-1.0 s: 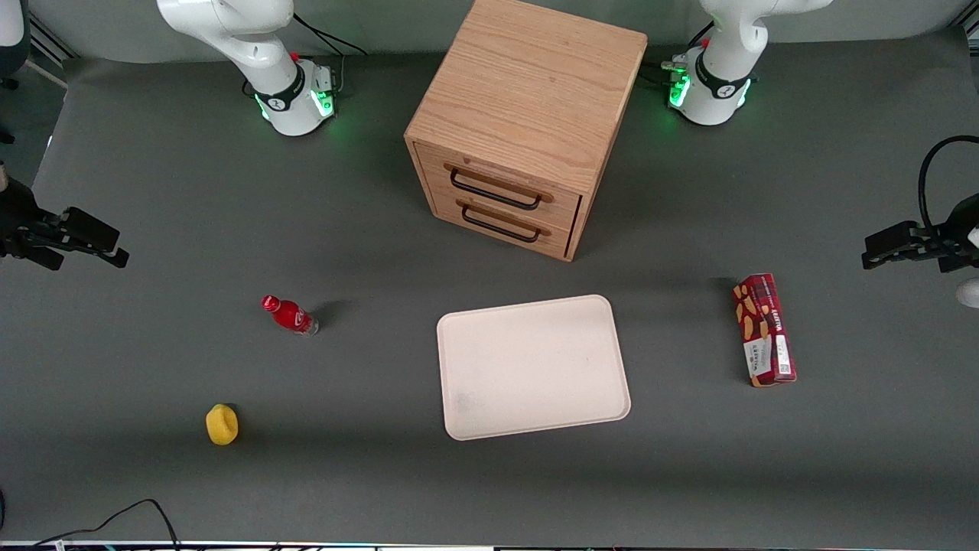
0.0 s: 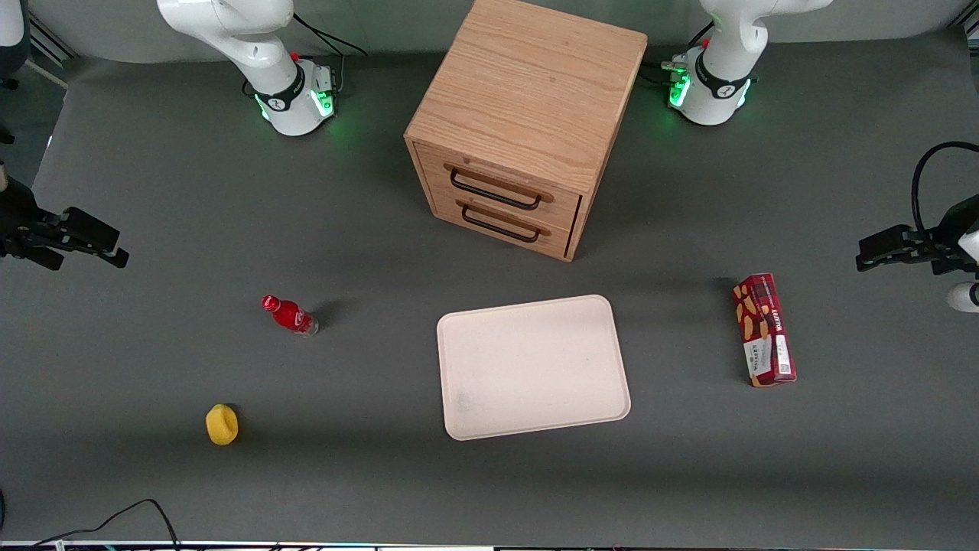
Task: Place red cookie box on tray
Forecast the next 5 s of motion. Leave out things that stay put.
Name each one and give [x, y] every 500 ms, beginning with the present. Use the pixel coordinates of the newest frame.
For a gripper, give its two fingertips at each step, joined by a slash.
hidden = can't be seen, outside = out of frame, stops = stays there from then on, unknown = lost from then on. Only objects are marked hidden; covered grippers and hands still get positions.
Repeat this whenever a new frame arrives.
red cookie box: [765, 329] [765, 329] [765, 329] [765, 329] [765, 329] [765, 329] [765, 329] [764, 329] [760, 325] [634, 331] [602, 344]
gripper: [861, 264]/[930, 267] [857, 270]/[926, 273] [845, 271]/[912, 275] [834, 279]/[898, 282] [803, 302]/[860, 305] [791, 308]/[845, 311] [764, 329]/[811, 330] [756, 336]/[776, 336] [771, 334]/[775, 334] [636, 340]/[640, 340] [595, 353]/[599, 352]

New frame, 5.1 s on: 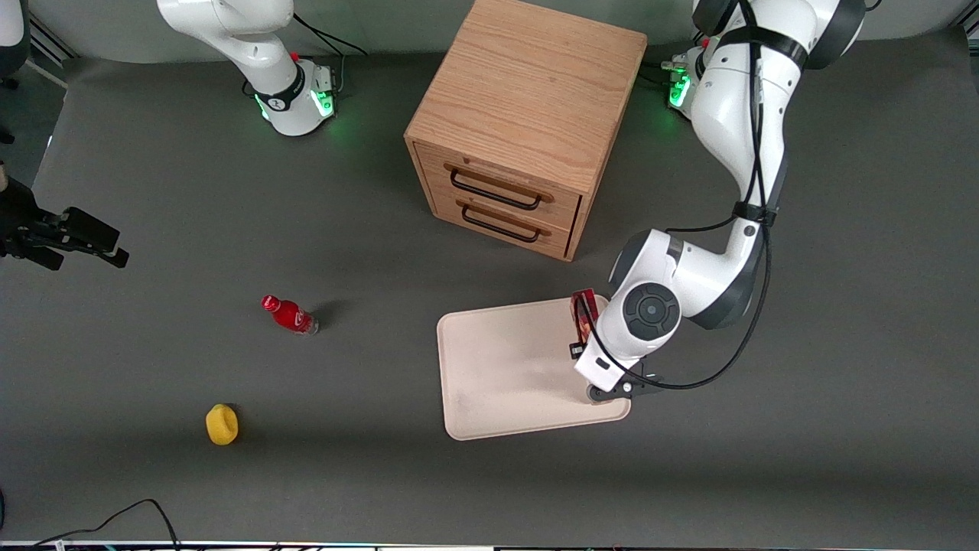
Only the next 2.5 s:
gripper: [595, 354]/[599, 354] [588, 360]/[615, 356] [659, 349]/[709, 334] [802, 302]/[861, 291] [895, 257]/[965, 252] [866, 262]/[933, 258]

